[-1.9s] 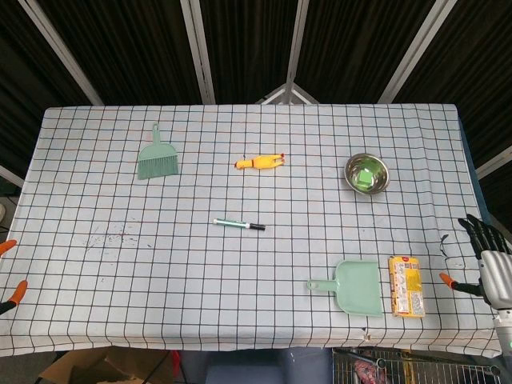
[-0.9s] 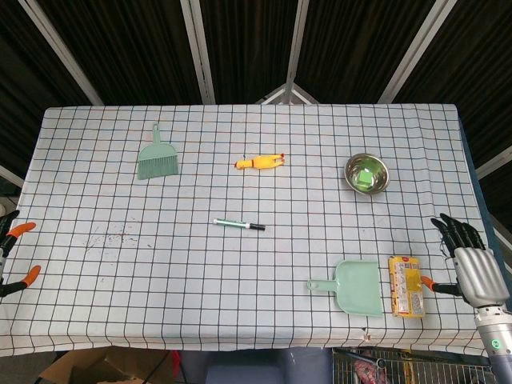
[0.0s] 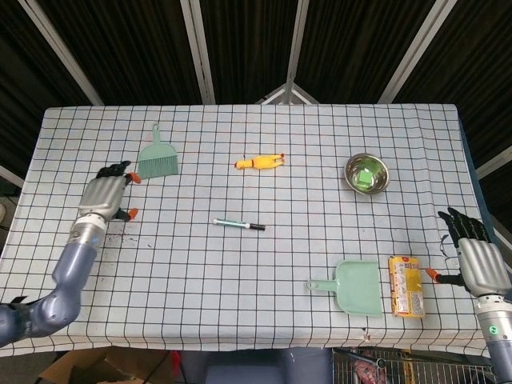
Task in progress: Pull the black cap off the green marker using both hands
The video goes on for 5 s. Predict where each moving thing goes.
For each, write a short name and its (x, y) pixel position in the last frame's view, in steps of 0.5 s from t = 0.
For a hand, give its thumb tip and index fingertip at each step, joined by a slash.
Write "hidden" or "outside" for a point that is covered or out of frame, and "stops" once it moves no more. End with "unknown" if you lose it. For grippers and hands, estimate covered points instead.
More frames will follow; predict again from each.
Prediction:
green marker body: (232, 223) (232, 223) (232, 223) (232, 223) (232, 223) (232, 225) (233, 226) (240, 222) (242, 210) (255, 210) (265, 214)
black marker cap: (258, 227) (258, 227) (258, 227) (258, 227) (258, 227) (258, 226) (258, 228) (266, 225) (271, 211) (283, 211) (293, 215)
left robot hand: (136, 210)/(140, 182) (193, 218)/(199, 194) (214, 225)/(219, 205) (222, 227)/(226, 211) (227, 229)/(230, 216) (230, 229)/(232, 220) (230, 229)/(232, 222) (238, 226)/(239, 218) (240, 214)/(242, 206) (251, 214)/(253, 206) (261, 218)/(262, 210)
right robot hand: (427, 270)/(438, 212) (426, 267)/(437, 211) (424, 268)/(436, 214) (427, 270)/(438, 216) (430, 270)/(442, 217) (430, 270)/(444, 218) (430, 271)/(442, 218) (429, 270)/(441, 216) (390, 250)/(398, 204) (321, 232)/(322, 190) (292, 226)/(291, 193)

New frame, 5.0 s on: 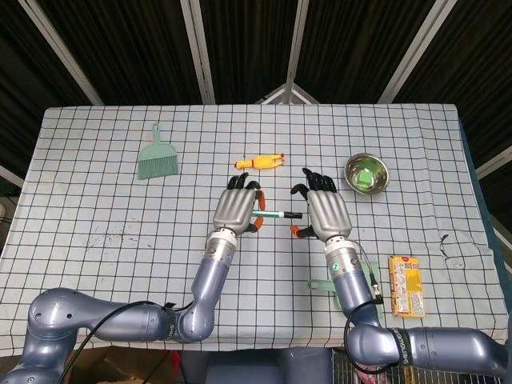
green marker body: (265, 214) (266, 214) (267, 215) (267, 215) (268, 216) (269, 216) (262, 215) (240, 212) (217, 221) (207, 243) (202, 254)
black marker cap: (293, 215) (294, 216) (295, 217) (295, 218) (296, 218) (297, 218) (301, 218) (302, 223) (298, 232) (294, 238) (294, 238)
left robot hand: (261, 218)/(262, 210) (262, 218)/(264, 211) (263, 219)/(265, 211) (263, 219)/(265, 212) (265, 220)/(266, 213) (265, 220)/(267, 213) (259, 219)/(261, 211) (236, 216)/(239, 208) (211, 214)/(216, 197) (176, 214)/(182, 183) (105, 226)/(110, 193)
right robot hand: (292, 226)/(291, 193) (294, 226)/(295, 200) (298, 226)/(298, 206) (297, 224)/(298, 209) (297, 223)/(298, 212) (298, 223)/(300, 214) (302, 222)/(304, 215) (306, 227)/(306, 214) (307, 233)/(308, 200) (326, 234)/(335, 177) (382, 247)/(394, 187)

